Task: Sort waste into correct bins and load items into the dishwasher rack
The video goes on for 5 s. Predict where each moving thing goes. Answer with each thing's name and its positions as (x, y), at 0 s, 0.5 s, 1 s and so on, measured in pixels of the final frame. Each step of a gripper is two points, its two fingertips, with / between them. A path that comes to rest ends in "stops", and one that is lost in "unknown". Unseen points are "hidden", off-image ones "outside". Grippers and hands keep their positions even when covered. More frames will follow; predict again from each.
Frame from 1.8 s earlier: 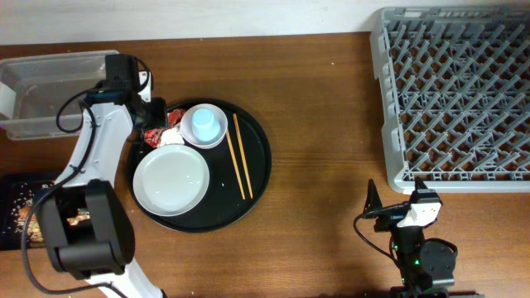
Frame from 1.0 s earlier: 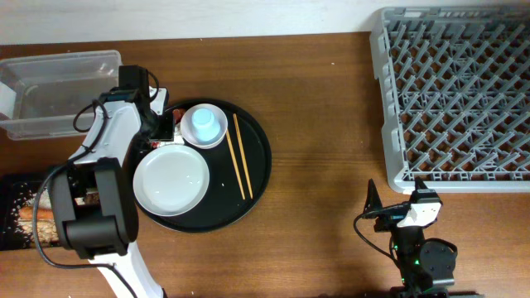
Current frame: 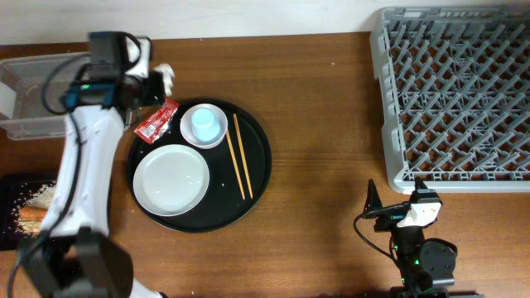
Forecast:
crumpled white napkin: (165, 79) (141, 88) (117, 97) (106, 98) stops
red wrapper: (157, 121) (157, 121) (157, 121) (157, 121) (157, 122) (159, 124) (161, 126) (161, 127) (161, 125) hidden (87, 88)
robot's left gripper: (151, 80)/(151, 80) (99, 59)/(99, 59) (71, 91)/(92, 85) (148, 88)/(171, 92) (143, 105)/(162, 111) (151, 111)/(167, 117) (155, 110)/(173, 119) (157, 118)/(169, 124) (160, 108)/(160, 108) (97, 39)/(97, 39) (34, 90)/(66, 83)

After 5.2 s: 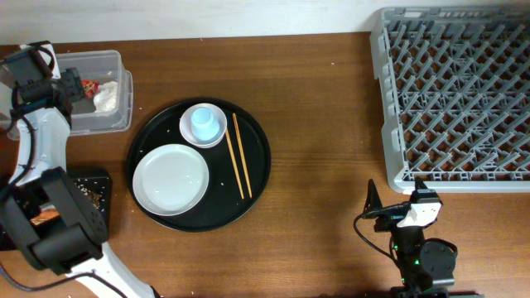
white plate: (171, 180) (171, 180) (171, 180) (171, 180) (171, 180) (171, 180) (171, 180) (171, 180) (171, 183) (175, 188) (202, 158)
light blue cup: (205, 124) (205, 124) (205, 124) (205, 124) (205, 124) (205, 124) (205, 124) (205, 124) (202, 125) (192, 128) (190, 129)
pale pink bowl: (204, 126) (204, 126) (204, 126) (204, 126) (204, 126) (204, 126) (204, 126) (204, 126) (201, 127) (192, 131) (190, 132)
robot's left gripper: (36, 83)/(71, 76) (76, 71)/(118, 62) (62, 98)/(107, 84) stops
robot's right gripper: (372, 181)/(415, 178) (372, 181)/(415, 178) (372, 181)/(415, 178) (334, 211)/(348, 193) (356, 194)/(360, 180) (263, 159)/(300, 153) (180, 186)/(218, 178) (190, 190)/(208, 189) (203, 198)/(215, 197) (213, 194)/(213, 194) (245, 146)/(245, 146)

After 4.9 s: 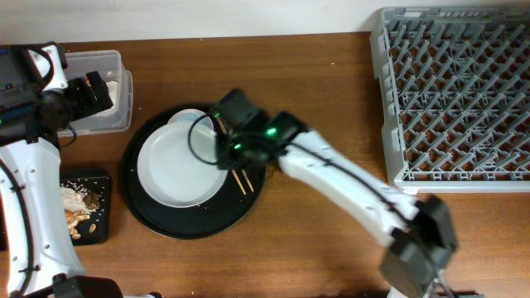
white plate: (182, 164) (280, 135) (379, 106) (477, 77) (458, 81) (458, 81) (458, 81) (458, 81) (458, 81) (458, 81) hidden
light blue cup: (190, 129) (190, 129) (190, 129) (190, 129) (190, 129) (190, 129) (190, 129) hidden hidden hidden (379, 30)
robot's right gripper: (228, 156)/(229, 156) (389, 96)/(389, 96) (523, 71)/(524, 71) (517, 79)/(518, 79) (446, 64)/(492, 64) (280, 47)/(320, 36) (178, 131)/(210, 117) (169, 126)/(203, 112) (174, 129)/(206, 117) (179, 125)/(198, 118) (249, 47)/(271, 46)

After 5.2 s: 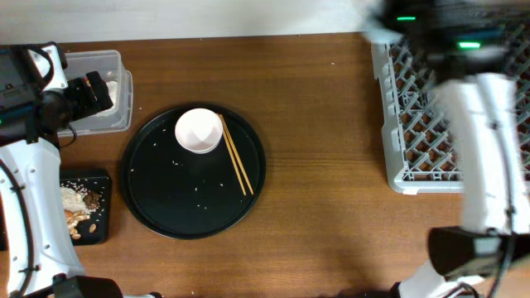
light blue cup: (379, 30) (527, 118) (500, 137) (504, 138) stops
pale pink bowl: (199, 131) (199, 131) (199, 131) (199, 131) (199, 131) (199, 131) (199, 131) (199, 131) (222, 143) (231, 145) (233, 145)
robot's right gripper: outside/(430, 6) outside (517, 102)/outside (406, 32)/(438, 43) (208, 124)/(222, 119) (173, 158)/(185, 148) (184, 145)/(196, 136) (185, 160)/(193, 153) (191, 164)/(192, 163) (187, 144)/(207, 132) (206, 155)/(223, 146)

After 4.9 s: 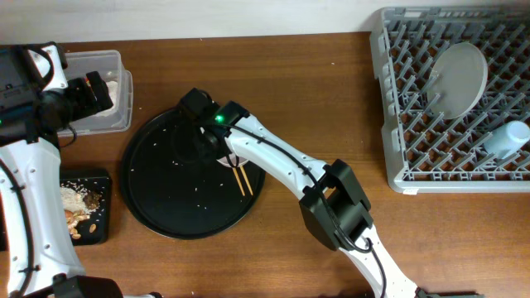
pale pink bowl: (233, 145) (233, 144) (227, 141) (329, 68) (518, 45) (526, 60) (517, 68) (512, 74) (516, 82) (521, 90) (522, 92)
robot's right gripper: (209, 154)/(225, 145) (212, 165)/(225, 159) (214, 150)/(214, 150) (320, 42)/(320, 42) (526, 24)/(526, 25) outside (522, 57)/(522, 57) (516, 58)/(516, 58) (522, 84)/(525, 93) outside (352, 58)/(389, 53)

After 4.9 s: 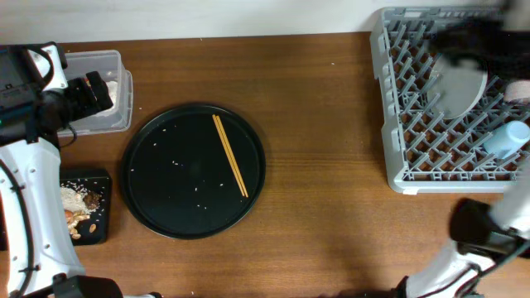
robot's right gripper: (405, 44)/(440, 48) (210, 118)/(241, 99) (199, 157)/(220, 148) (213, 161)/(233, 154) (210, 164)/(229, 157) (215, 163)/(226, 159) (224, 133)/(225, 133) (390, 50)/(390, 50) (417, 58)/(422, 59) (375, 56)/(396, 61) (236, 105)/(273, 95)

